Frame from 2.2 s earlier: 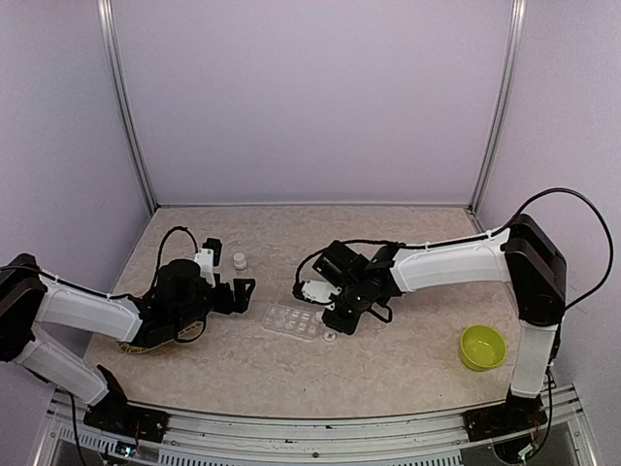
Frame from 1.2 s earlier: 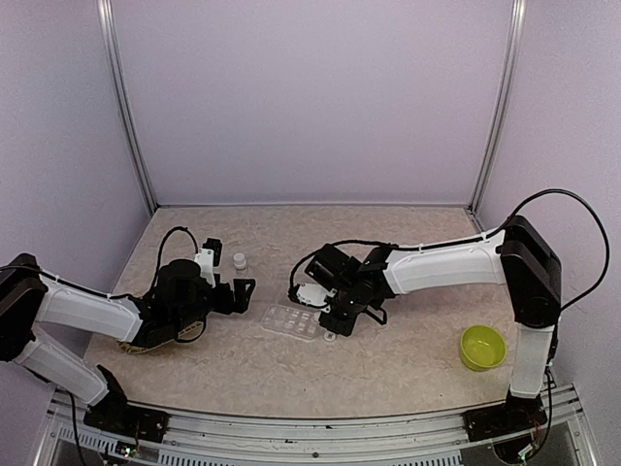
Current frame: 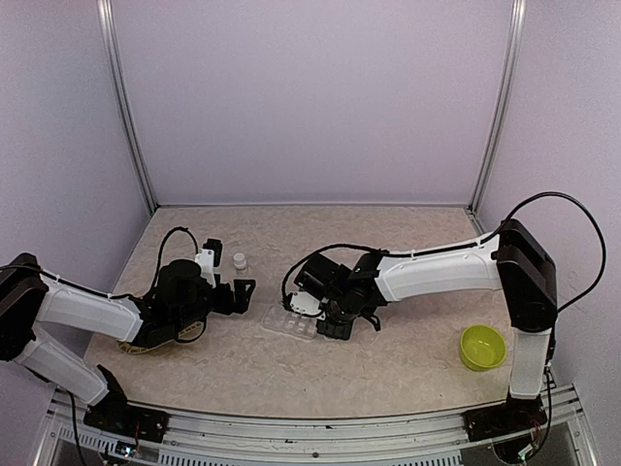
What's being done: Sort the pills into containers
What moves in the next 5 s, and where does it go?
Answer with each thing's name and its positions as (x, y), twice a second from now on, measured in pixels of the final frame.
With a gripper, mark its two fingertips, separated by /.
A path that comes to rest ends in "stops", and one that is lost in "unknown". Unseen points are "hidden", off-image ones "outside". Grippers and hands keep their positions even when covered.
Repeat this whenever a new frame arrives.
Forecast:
white pill bottle: hidden hidden hidden hidden hidden hidden hidden hidden hidden (344, 264) (403, 229)
robot's left gripper: (219, 277)/(253, 282) (220, 277)/(253, 282) (220, 277)/(253, 282) (219, 277)/(253, 282) (219, 277)/(253, 282) (219, 277)/(253, 282) (219, 277)/(253, 282) (219, 277)/(253, 282) (219, 277)/(253, 282) (220, 277)/(253, 283) (235, 277)/(267, 288)
robot's right gripper: (328, 327)/(331, 316) (328, 327)/(331, 316) (328, 327)/(331, 316) (326, 326)/(329, 315) (324, 326)/(327, 315) (325, 326)/(328, 315) (325, 326)/(328, 315) (324, 322)/(328, 311) (324, 312)/(329, 302) (337, 274)/(346, 264) (397, 235)/(406, 226)

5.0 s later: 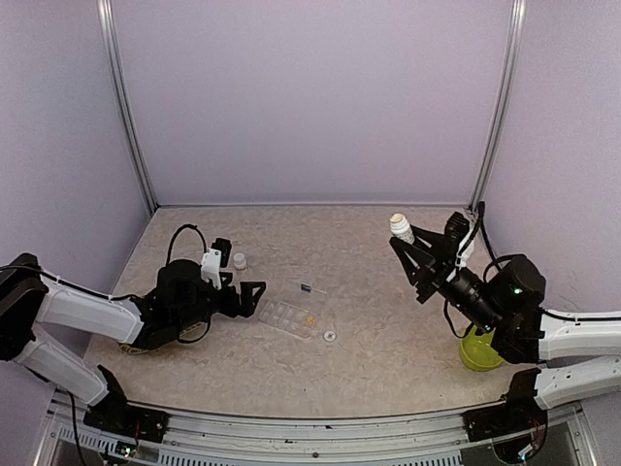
white pill bottle: (402, 229) (419, 222) (421, 239) (415, 244) (409, 248) (406, 249) stops
robot's left gripper: (232, 276)/(264, 286) (301, 285)/(330, 308) (320, 305)/(345, 327) (319, 312)/(337, 325) (322, 322)/(335, 334) (324, 328)/(333, 336) (329, 334)/(335, 341) (329, 332)/(337, 340) (327, 332)/(336, 341) (327, 330)/(335, 339) (328, 327)/(336, 335)
robot's right gripper: (393, 238)/(402, 229) (410, 231)/(419, 221) (414, 247)/(422, 236) (409, 252)/(417, 241) (402, 257)/(410, 246) (399, 259)/(407, 248) stops

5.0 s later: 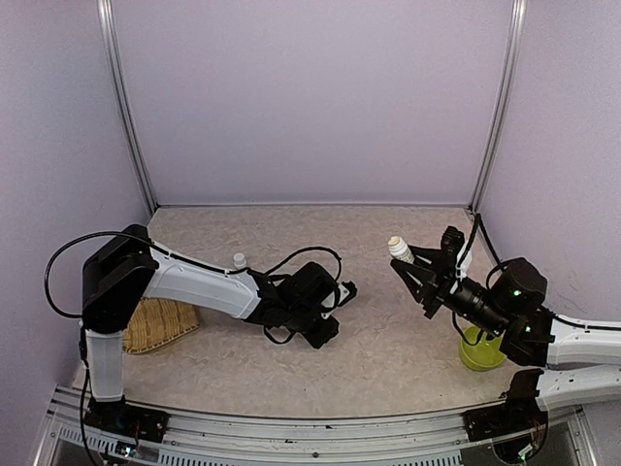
white pill bottle: (401, 250) (399, 248) (398, 248) (398, 248) (398, 249) (398, 249) (396, 249) (396, 250) (394, 252) (384, 258) (372, 265)
robot's left gripper: (328, 327)/(335, 334) (323, 322)/(335, 334) (323, 321)/(335, 333) (324, 322)/(335, 333) (325, 325)/(335, 335) (326, 325)/(334, 333) (326, 327)/(334, 336) (326, 327)/(334, 335) (328, 327)/(333, 333) (332, 287)/(339, 292) (326, 258)/(333, 261)
robot's right gripper: (394, 260)/(402, 249) (392, 260)/(399, 249) (392, 258)/(399, 247) (391, 258)/(399, 247) (391, 258)/(399, 247) (391, 258)/(399, 247) (390, 259)/(398, 248) (389, 261)/(397, 250) (389, 262)/(396, 251) (379, 269)/(386, 258) (366, 277)/(373, 266)

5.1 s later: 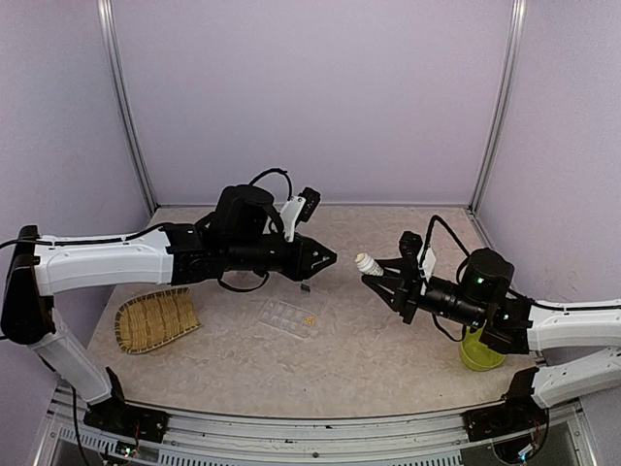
white pill bottle: (370, 266) (364, 262) (360, 259) (359, 261) (359, 263) (363, 265) (364, 269) (362, 280) (360, 279) (359, 268) (357, 257)
white bottle cap: hidden (341, 249) (346, 248) (348, 251) (350, 255) (354, 257) (355, 261) (353, 272) (350, 271) (349, 259) (346, 247)
robot's left gripper: (326, 255)/(334, 258) (331, 248)/(338, 248) (338, 246)/(344, 246) (340, 250)/(346, 250) (343, 253)/(349, 254) (348, 255)/(353, 256) (349, 258)/(354, 259) (348, 270)/(352, 273) (345, 269)/(350, 278) (332, 253)/(345, 270) (336, 236)/(363, 249)
robot's right gripper: (365, 276)/(371, 265) (358, 270)/(365, 260) (355, 270)/(362, 260) (352, 273)/(359, 262) (351, 274)/(358, 263) (354, 274)/(361, 263) (356, 276)/(363, 265) (355, 291)/(360, 280) (353, 294)/(358, 282) (354, 285)/(359, 274) (348, 268)/(354, 258)

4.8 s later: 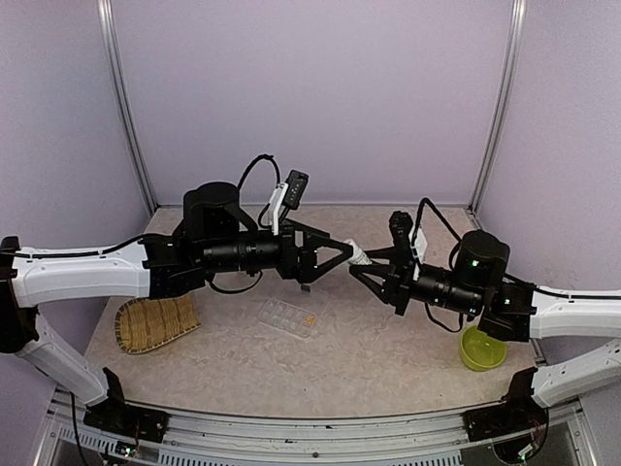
robot's left gripper: (329, 238)/(352, 251) (335, 236)/(363, 247) (341, 240)/(366, 250) (342, 240)/(366, 250) (342, 236)/(365, 244) stops

